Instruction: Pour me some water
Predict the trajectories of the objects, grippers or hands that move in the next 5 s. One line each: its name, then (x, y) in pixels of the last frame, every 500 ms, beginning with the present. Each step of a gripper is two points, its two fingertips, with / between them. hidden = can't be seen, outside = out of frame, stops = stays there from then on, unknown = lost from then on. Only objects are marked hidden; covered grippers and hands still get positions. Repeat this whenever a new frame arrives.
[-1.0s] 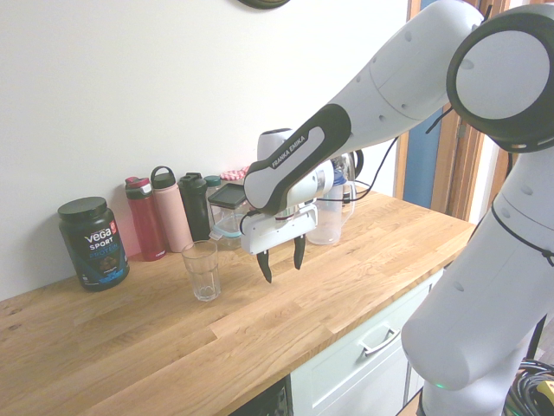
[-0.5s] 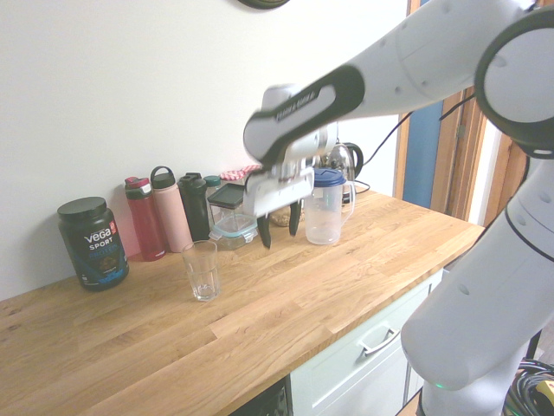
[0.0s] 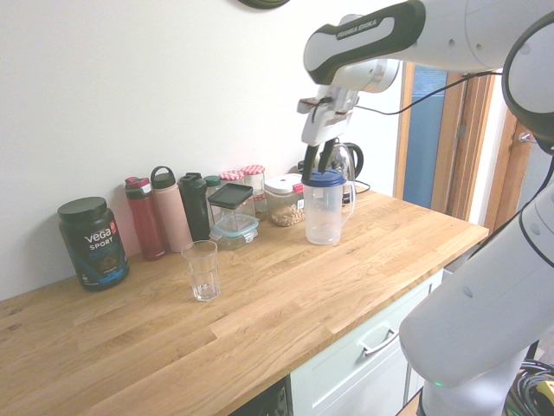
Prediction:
clear pitcher with blue lid: (325, 206) (325, 206) (325, 206) (325, 206) (325, 206) (326, 206) (327, 203) (314, 185) (265, 184) (239, 198) (235, 206)
white gripper with black fingers: (306, 180)/(321, 172) (332, 178)/(346, 171) (338, 190)/(351, 181) (338, 199)/(350, 189) (339, 202)/(349, 194) (343, 203)/(348, 199) (346, 200)/(349, 198) (333, 177)/(335, 175) (287, 170)/(290, 169) (258, 179)/(259, 177) (249, 185)/(251, 183)

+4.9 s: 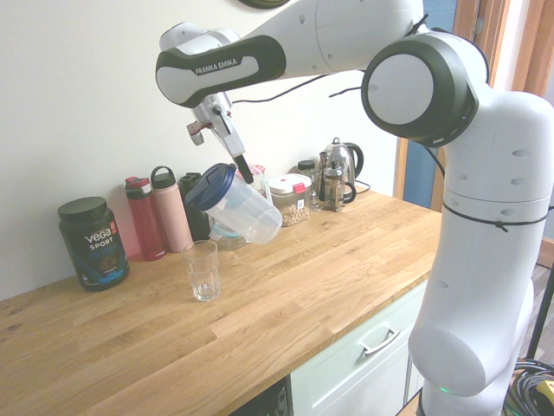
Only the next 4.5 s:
clear pitcher with blue lid: (235, 204) (236, 212) (238, 215) (242, 218) (253, 188) (271, 186) (292, 197) (308, 202) (312, 205) (313, 209)
white gripper with black fingers: (249, 183)/(251, 180) (249, 192)/(251, 190) (248, 195)/(251, 192) (250, 197)/(252, 194) (268, 167)/(269, 164) (289, 170)/(291, 168) (310, 189)/(313, 187) (322, 200)/(325, 199) (324, 206)/(329, 204) (325, 209)/(331, 207)

